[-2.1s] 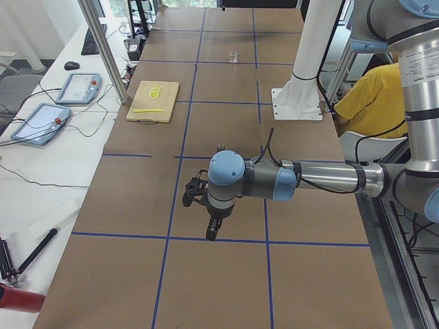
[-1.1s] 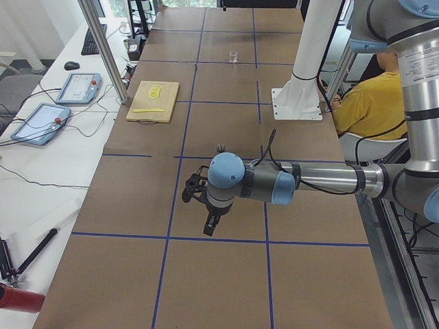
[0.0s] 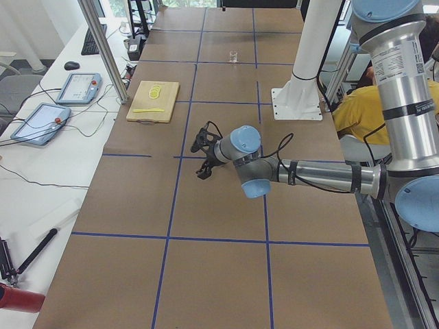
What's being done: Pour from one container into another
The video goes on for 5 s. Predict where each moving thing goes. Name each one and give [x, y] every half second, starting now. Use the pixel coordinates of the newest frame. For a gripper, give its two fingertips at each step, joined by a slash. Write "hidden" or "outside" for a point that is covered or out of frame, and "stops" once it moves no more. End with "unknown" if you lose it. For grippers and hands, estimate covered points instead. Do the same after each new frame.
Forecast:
robot's left gripper: [198, 173]/[207, 154] [206, 152]/[212, 133] [217, 147]/[220, 130] [225, 149]/[227, 134] [225, 156]/[227, 139] [223, 158]/[225, 142] [221, 158]/[223, 143] [221, 159]/[223, 145] [220, 161]/[223, 148] [220, 163]/[222, 151] [219, 163]/[221, 152]

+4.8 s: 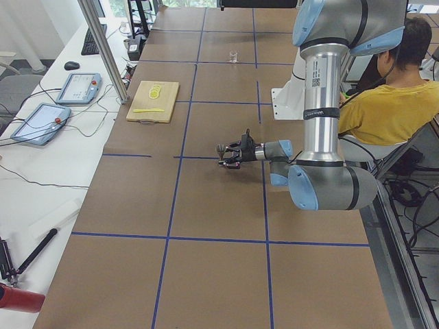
steel jigger: [221, 156] [221, 156] [221, 156] [220, 146] [220, 133] [219, 120] [219, 109] [220, 98] [220, 87] stops
robot's left gripper: [219, 163]/[221, 152] [219, 163]/[220, 152] [218, 161]/[219, 154] [217, 157]/[217, 154] [213, 146]/[214, 143] [216, 124]/[218, 121] [216, 102]/[219, 101] [219, 93]/[221, 92] [218, 91]/[221, 89] stops
robot's right gripper: [223, 13]/[222, 8] [223, 13]/[222, 8] [223, 13]/[222, 8] [224, 13]/[222, 8] [224, 13]/[222, 8] [223, 13]/[220, 9] [222, 16]/[219, 13] [221, 23]/[218, 20] [224, 37]/[222, 34] [230, 42]/[229, 39] [234, 45]/[233, 41]

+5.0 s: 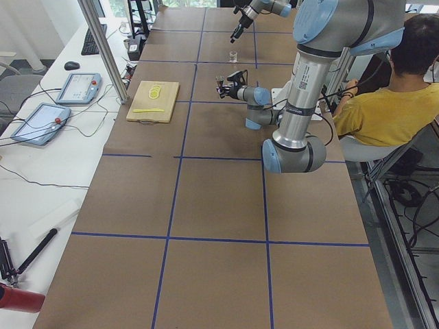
robot's right gripper: [233, 45]/[233, 41] [239, 50]/[238, 43] [239, 55]/[238, 48] [239, 59]/[238, 52] [238, 59]/[237, 52] [235, 59]/[235, 52] [233, 61]/[232, 54] stops

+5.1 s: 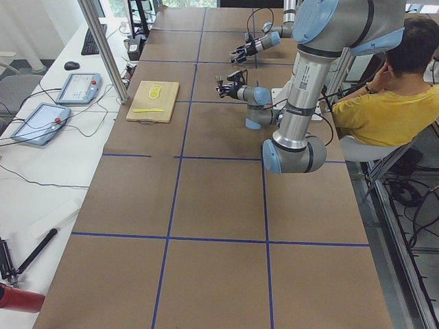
small clear glass cup: [233, 58] [233, 58] [233, 58] [232, 57] [231, 57] [230, 57] [227, 57] [224, 58] stops
robot's right gripper: [231, 63]/[231, 56] [231, 62]/[231, 57] [231, 62]/[231, 58] [230, 60]/[230, 56] [228, 59]/[228, 55] [225, 61]/[224, 57] [223, 59]/[221, 55] [221, 61]/[220, 57] [218, 62]/[216, 57] stops

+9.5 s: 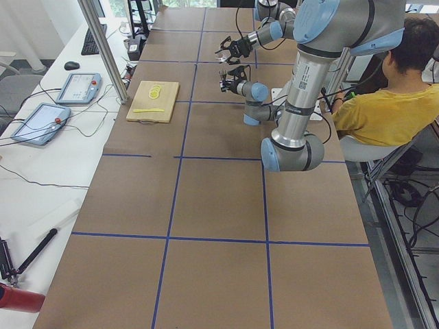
steel jigger: [223, 81] [223, 81] [223, 81] [223, 81] [223, 81] [223, 81] [223, 80] [222, 80] [221, 78] [219, 95] [217, 118]
small clear glass cup: [222, 58] [222, 57] [222, 57] [222, 57] [222, 57] [222, 56] [222, 55] [222, 52] [222, 51] stops
robot's left gripper: [221, 83]/[224, 82] [221, 83]/[224, 82] [221, 83]/[224, 82] [221, 83]/[224, 82] [221, 84]/[224, 83] [221, 84]/[224, 83] [221, 83]/[224, 82] [221, 82]/[223, 80] [218, 82]/[221, 80] [216, 92]/[218, 90] [213, 117]/[215, 114]
robot's right gripper: [219, 61]/[215, 53] [218, 60]/[214, 51] [218, 59]/[214, 51] [218, 59]/[214, 51] [218, 59]/[214, 51] [218, 59]/[214, 50] [219, 60]/[215, 51] [218, 57]/[215, 48] [219, 55]/[217, 48] [220, 51]/[218, 46] [220, 51]/[219, 46]

